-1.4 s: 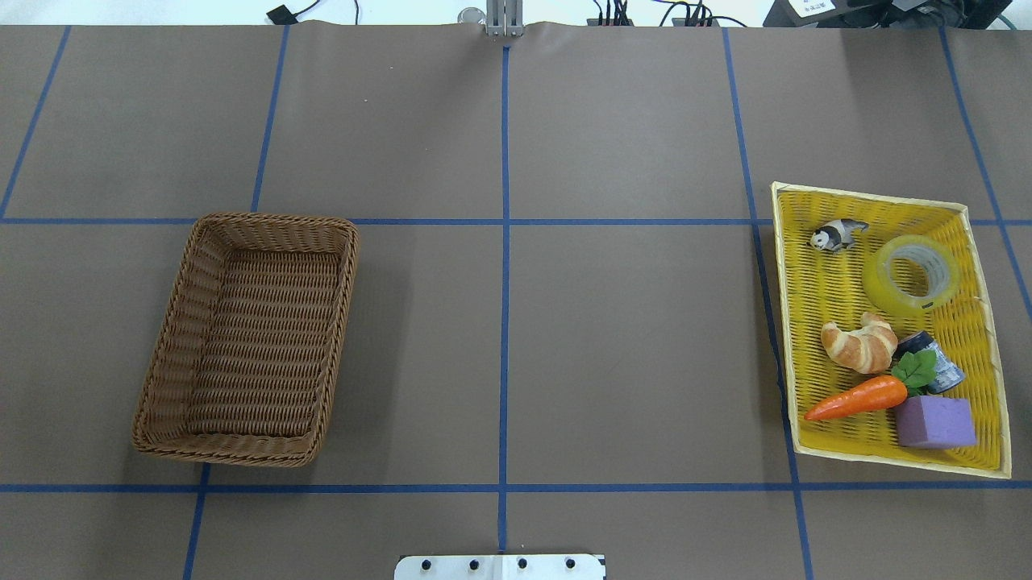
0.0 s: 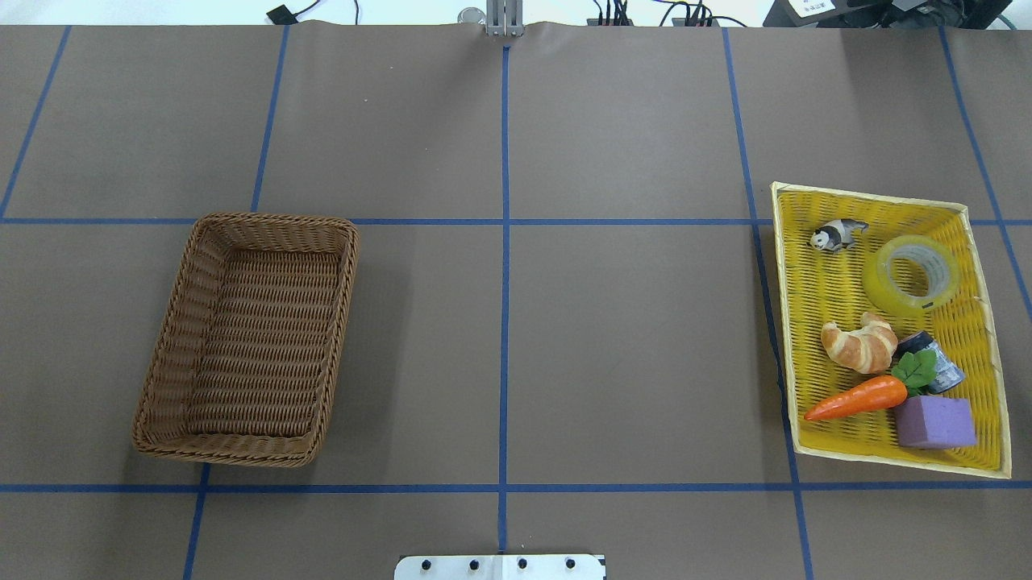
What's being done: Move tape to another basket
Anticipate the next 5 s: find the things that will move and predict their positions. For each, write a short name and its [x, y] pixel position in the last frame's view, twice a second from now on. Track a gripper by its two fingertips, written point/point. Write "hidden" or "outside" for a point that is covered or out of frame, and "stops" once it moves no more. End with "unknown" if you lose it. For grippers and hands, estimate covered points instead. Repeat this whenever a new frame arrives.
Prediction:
yellow tape roll: [911, 275] [911, 275] [911, 275] [911, 275] [911, 275] [911, 275] [911, 275] [911, 275] [904, 265] [893, 242] [809, 222]
robot's right gripper: outside outside [977, 183]/outside [929, 211]/[977, 186] [906, 246]/[947, 214] [909, 263]/[945, 226] [921, 268]/[954, 231] [924, 263]/[942, 243] [921, 248]/[929, 239] [912, 226]/[919, 218] [841, 187]/[852, 182]

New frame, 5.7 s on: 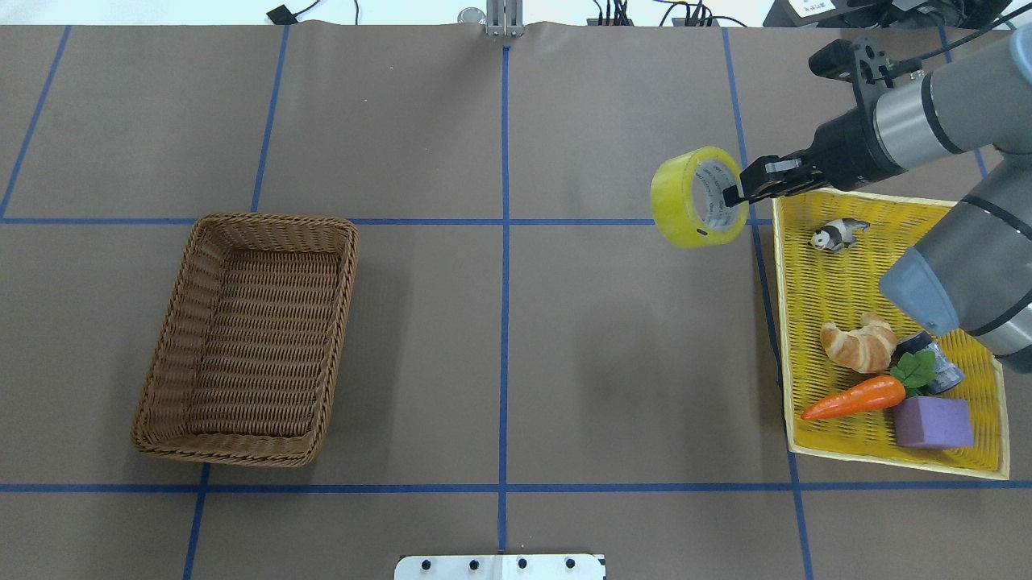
yellow tape roll: [698, 197] [644, 199] [596, 194] [561, 188] [541, 203] [522, 227] [513, 255] [507, 267] [505, 271] stops
robot's left gripper: outside outside [137, 79]/[147, 11] [276, 108]/[278, 26] [386, 173]/[370, 85] [439, 207]/[419, 118] [453, 219]/[435, 131] [472, 237]/[456, 151] [491, 259]/[482, 189] [503, 265]/[496, 203] [508, 256]/[504, 217]
robot's right gripper: [724, 199]/[734, 199] [667, 207]/[677, 210] [619, 202]/[627, 208] [584, 211]/[591, 220] [568, 223]/[574, 235] [548, 255]/[554, 268] [541, 284]/[548, 296] [535, 296]/[542, 307] stops

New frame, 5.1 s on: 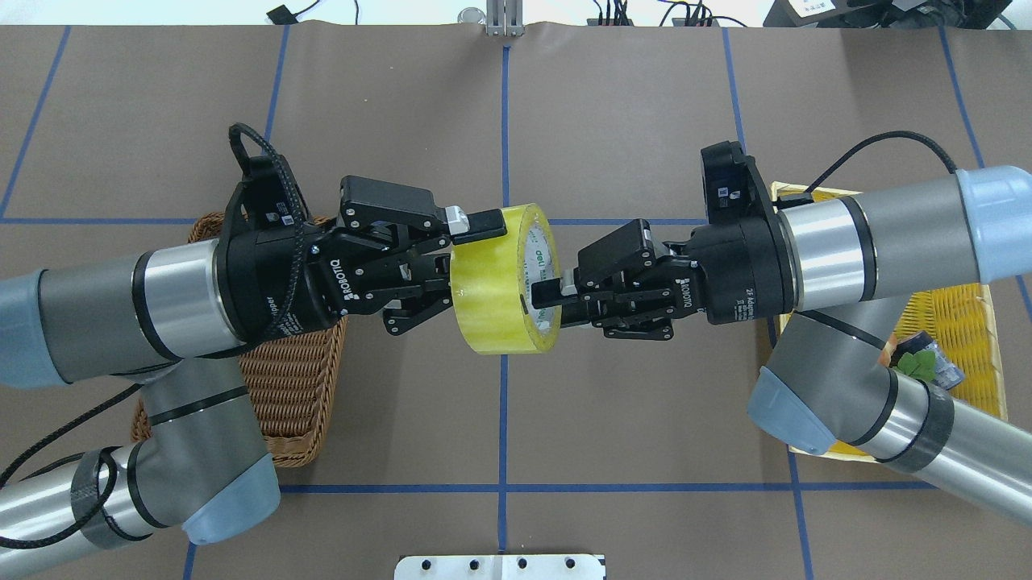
yellow tape roll: [506, 279] [488, 292] [475, 295] [428, 260] [362, 218] [260, 231] [209, 280] [238, 314] [263, 318] [271, 322] [271, 322]
robot's left gripper: [508, 254]/[505, 221] [504, 253]/[501, 231] [488, 255]/[484, 234] [443, 230]/[444, 215] [390, 190]/[400, 180] [294, 221]/[311, 217] [245, 275]/[264, 274] [277, 313]/[294, 314] [293, 311]/[309, 311] [238, 263]/[295, 268] [115, 187]/[185, 202]
robot's right gripper: [530, 297]/[541, 316] [538, 281]/[566, 331] [589, 264]/[616, 301] [678, 160]/[700, 174] [738, 59]/[775, 57] [831, 5]/outside [931, 49]/[996, 32] [996, 108]/outside [1018, 129]/outside [1026, 143]/outside outside

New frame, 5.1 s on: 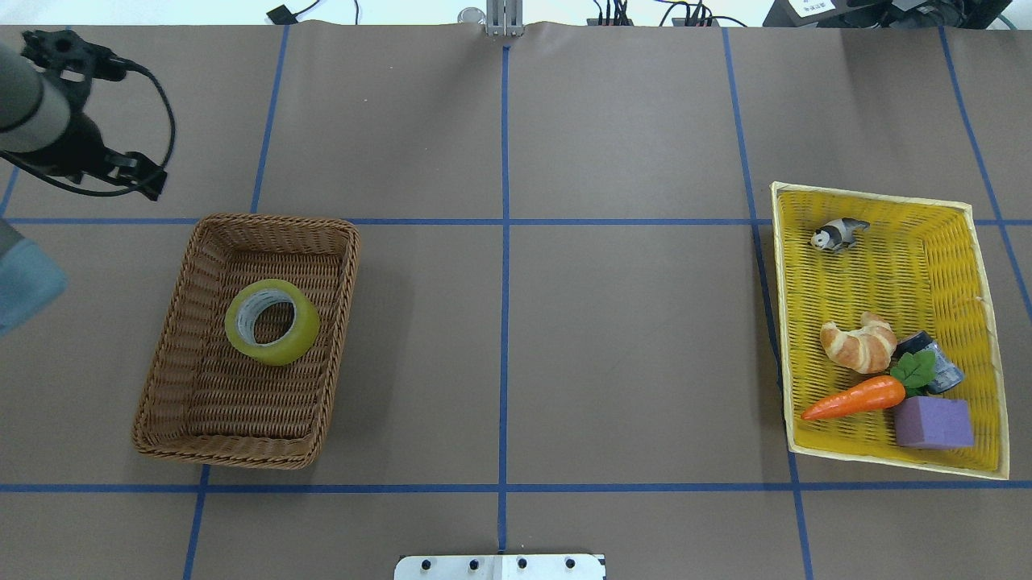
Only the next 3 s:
robot's left gripper: [85, 179]/[156, 194] outside outside outside stops

